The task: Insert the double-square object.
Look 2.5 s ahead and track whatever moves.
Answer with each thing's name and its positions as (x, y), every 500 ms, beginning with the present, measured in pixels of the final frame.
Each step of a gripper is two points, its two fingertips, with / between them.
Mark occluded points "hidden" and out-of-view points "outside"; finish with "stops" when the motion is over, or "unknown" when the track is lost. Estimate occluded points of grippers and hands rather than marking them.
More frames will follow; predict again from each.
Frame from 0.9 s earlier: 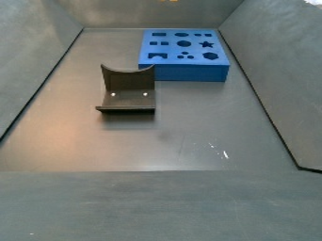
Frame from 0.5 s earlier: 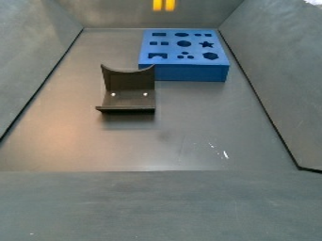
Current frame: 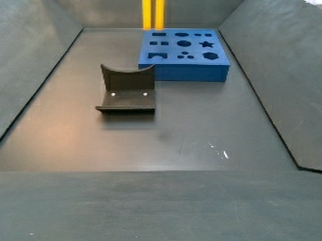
yellow double-square peg: (153, 14) (157, 17) (159, 19) (161, 21) (157, 21) (159, 27)
robot gripper: outside outside outside outside (145, 5)/(170, 5) (147, 18)/(171, 18)

